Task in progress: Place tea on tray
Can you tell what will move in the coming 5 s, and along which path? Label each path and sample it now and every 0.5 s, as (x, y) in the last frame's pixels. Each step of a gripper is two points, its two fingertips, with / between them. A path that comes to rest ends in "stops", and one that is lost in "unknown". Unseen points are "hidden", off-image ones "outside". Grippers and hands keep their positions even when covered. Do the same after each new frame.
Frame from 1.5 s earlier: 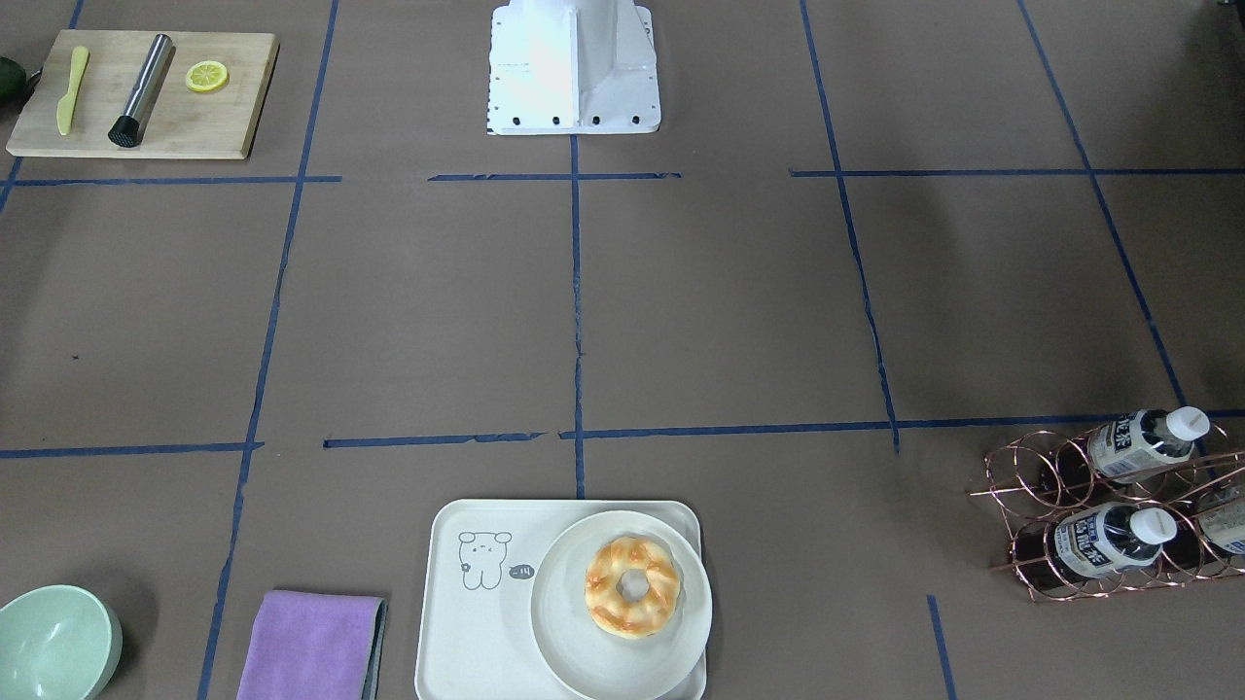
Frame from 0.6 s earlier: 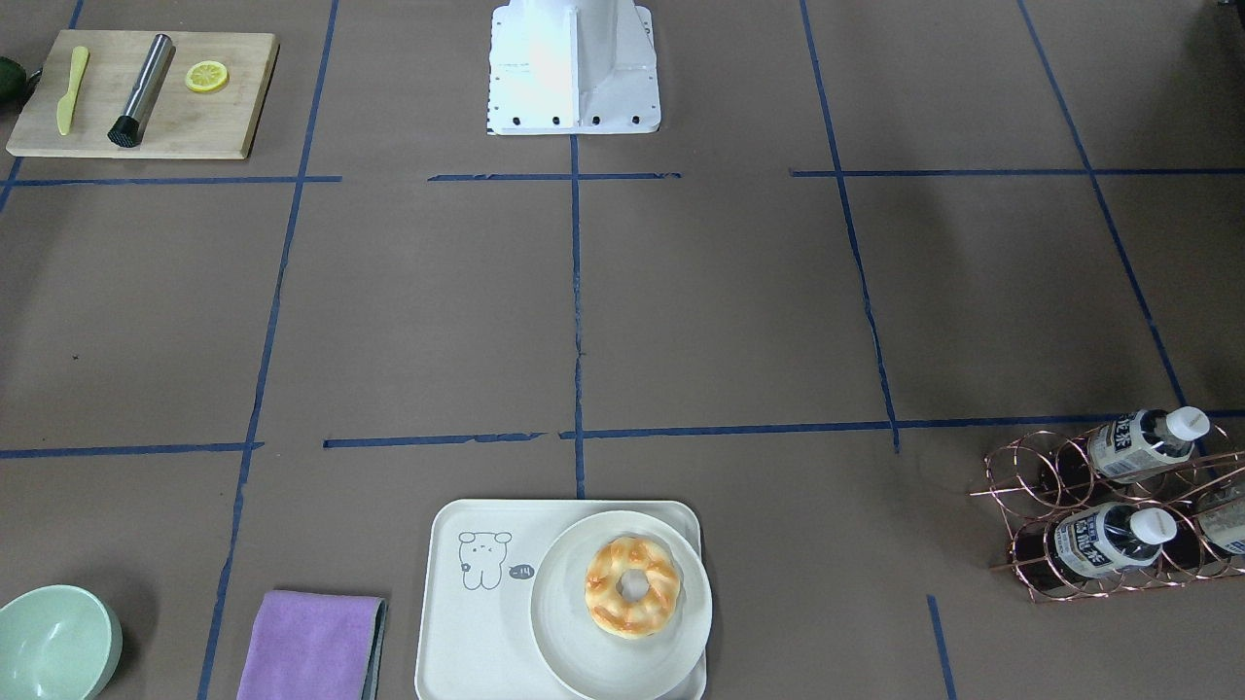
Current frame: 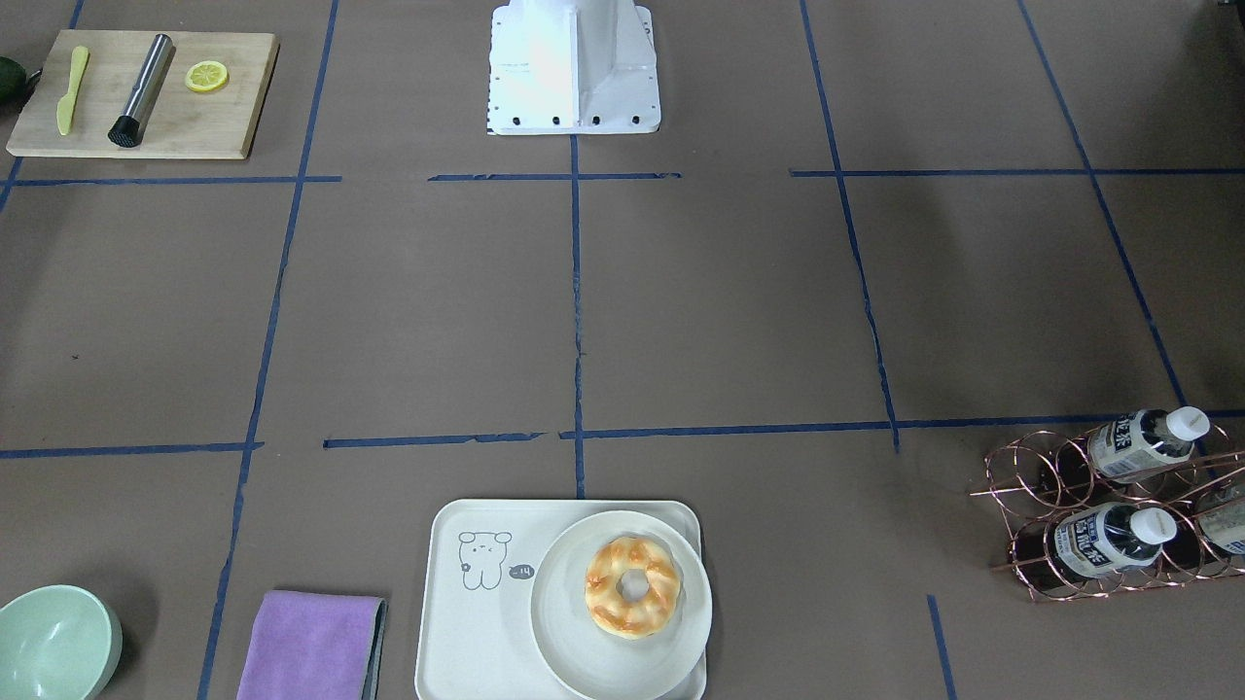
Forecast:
robot's left gripper: outside outside outside outside/(1182, 236) (1235, 286)/(1152, 283) (1228, 349)/(1146, 350) (1227, 388)/(1147, 387) (1213, 417)/(1139, 417) (1204, 429)/(1141, 430) stops

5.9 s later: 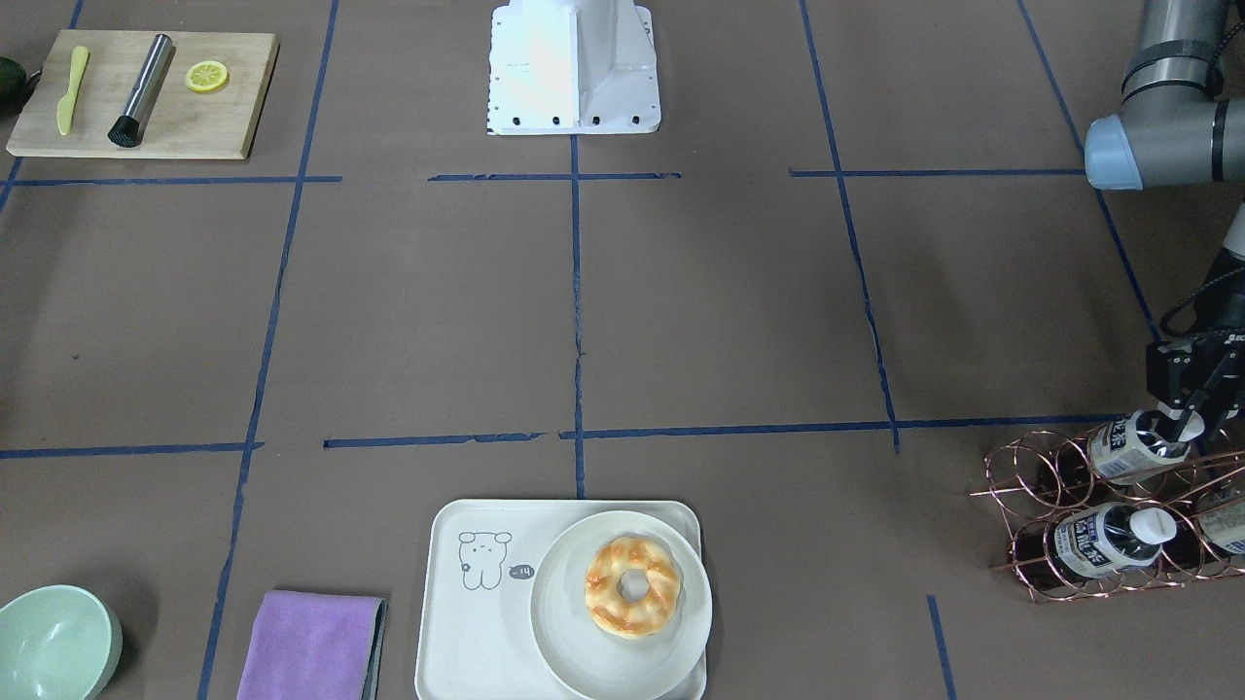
dark tea bottle with white cap: (1120, 451) (1137, 444) (1157, 436) (1188, 427) (1169, 364) (1115, 308) (954, 293) (790, 287) (667, 289) (604, 300) (584, 303)
robot's left gripper: (1195, 438)/(1164, 439) (1219, 437)/(1189, 438) outside/(1216, 419) outside outside (1235, 258)/(1198, 262) (1029, 253)/(993, 256) (810, 237)/(776, 239) (675, 263)/(643, 265) (607, 274)/(576, 275) (592, 276)/(560, 277)

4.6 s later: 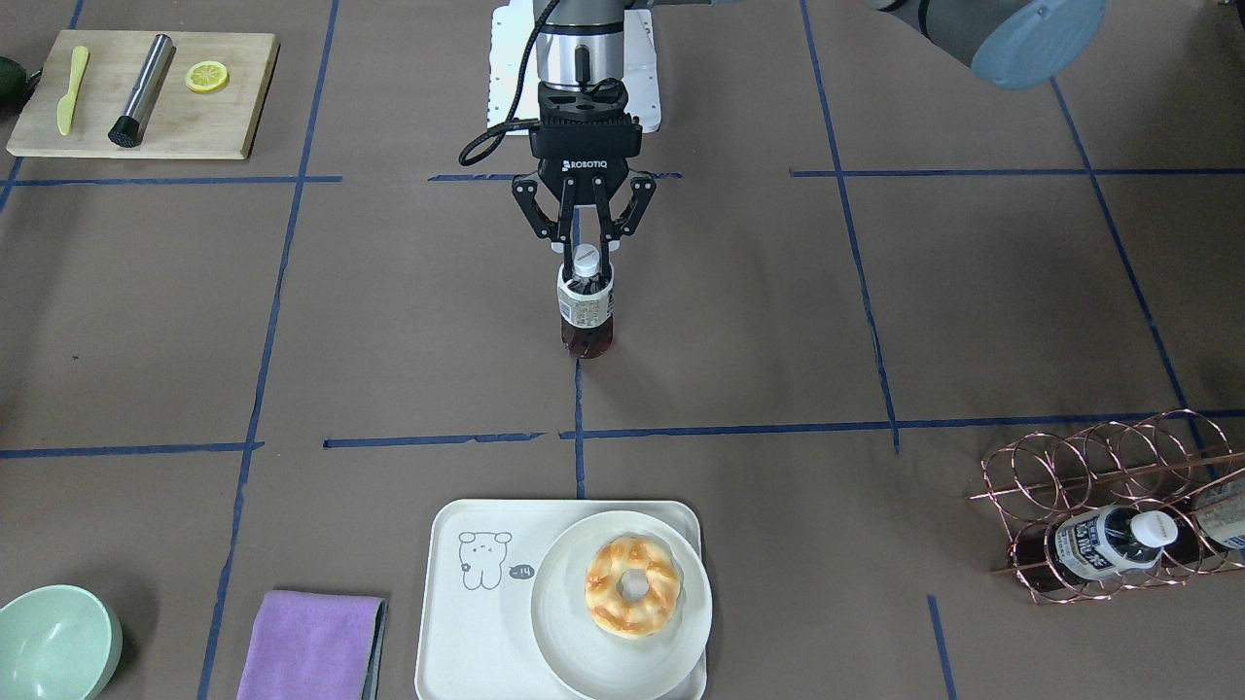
robot's left gripper: (601, 274)/(571, 275) (598, 274)/(552, 276) (612, 255)/(528, 253) (672, 253)/(582, 249) (875, 257)/(779, 248) (1074, 253)/(979, 245) (1172, 232)/(1078, 226) (1201, 219)/(1108, 216) outside/(1183, 210) outside/(1205, 210) outside/(1205, 210)
robot's right gripper: outside outside outside outside outside outside (219, 246)/(135, 257) (475, 187)/(384, 191) (609, 195)/(524, 199) (637, 240)/(555, 244) (629, 255)/(548, 257)

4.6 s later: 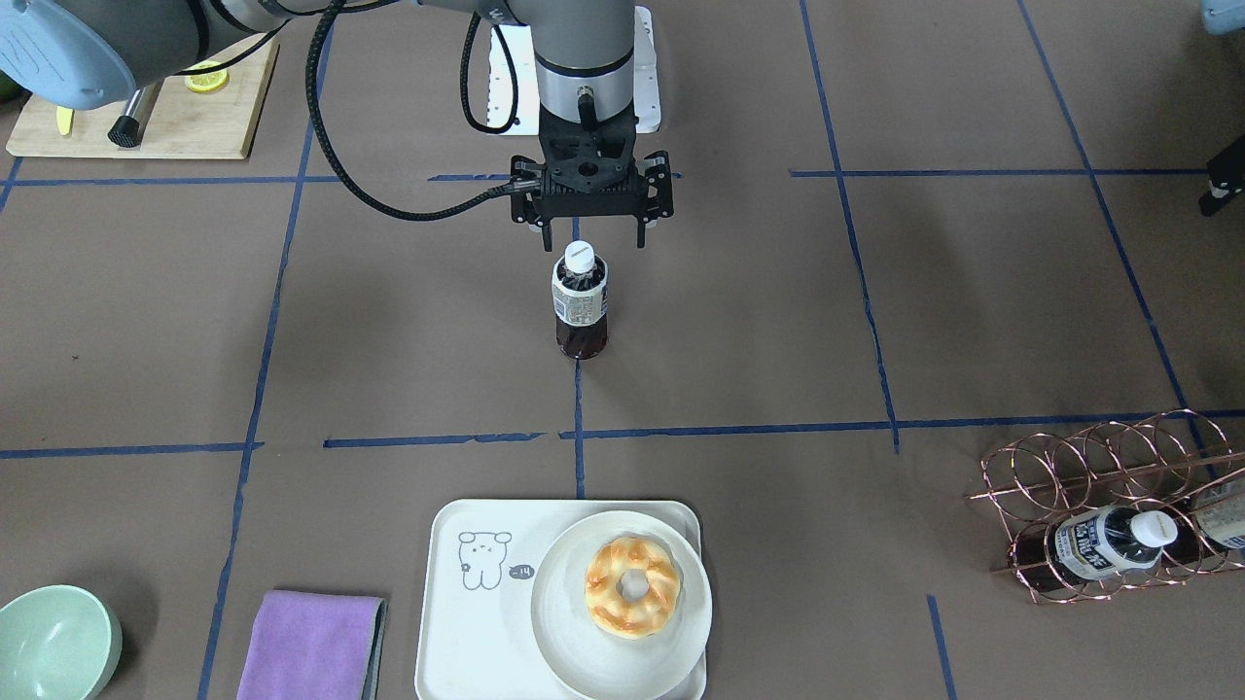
dark tea bottle with white cap: (580, 303) (580, 303) (580, 303) (580, 303) (574, 314) (568, 326) (499, 432) (471, 516) (458, 583) (466, 585) (469, 585)
robot's right gripper: (635, 245)/(554, 248) (625, 257)/(546, 260) (606, 267)/(554, 268) (602, 268)/(559, 269) (598, 266)/(569, 267) (586, 280)/(556, 280) (504, 373)/(470, 373) (469, 510)/(433, 510) (451, 554)/(415, 554) (458, 563)/(423, 562) (463, 560)/(428, 560)

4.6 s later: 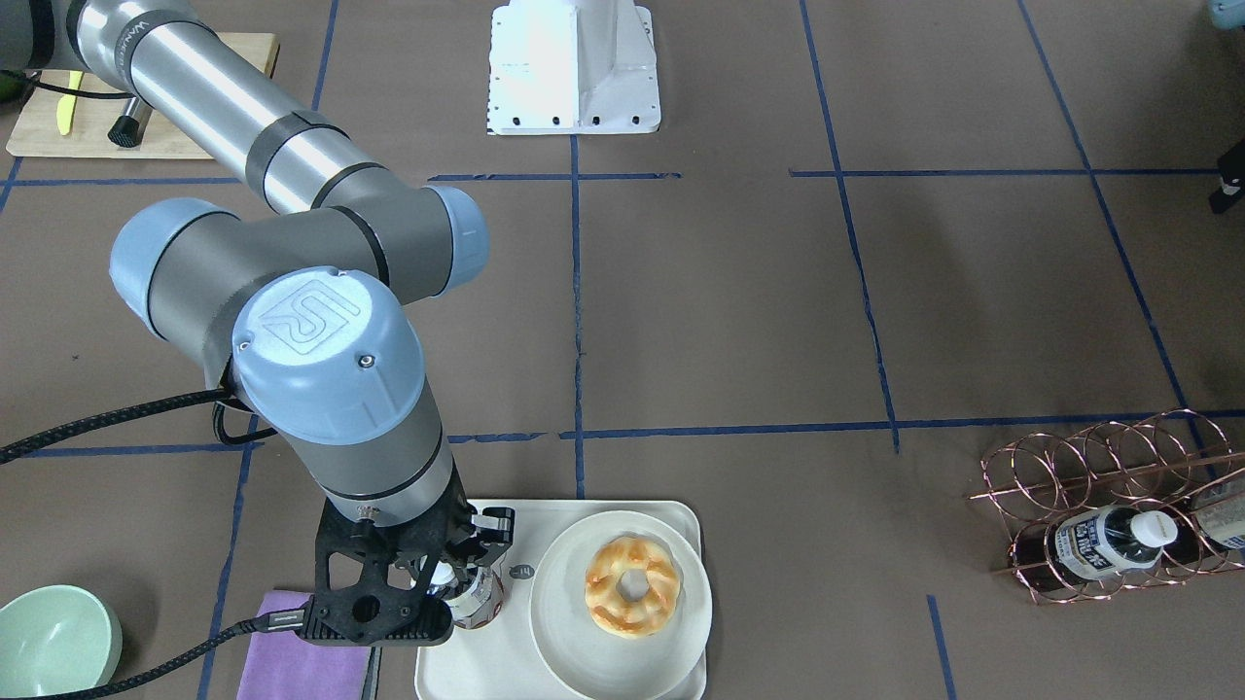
robot's left gripper: outside/(1215, 207) outside/(1217, 207) outside/(1218, 207) outside/(1218, 208) outside/(1218, 208) outside/(1226, 206) outside outside stops
robot's right gripper: (459, 562)/(424, 562) (463, 559)/(428, 559) (476, 557)/(411, 558) (491, 548)/(391, 553) (422, 419)/(315, 428) (206, 276)/(102, 294) outside outside outside outside outside

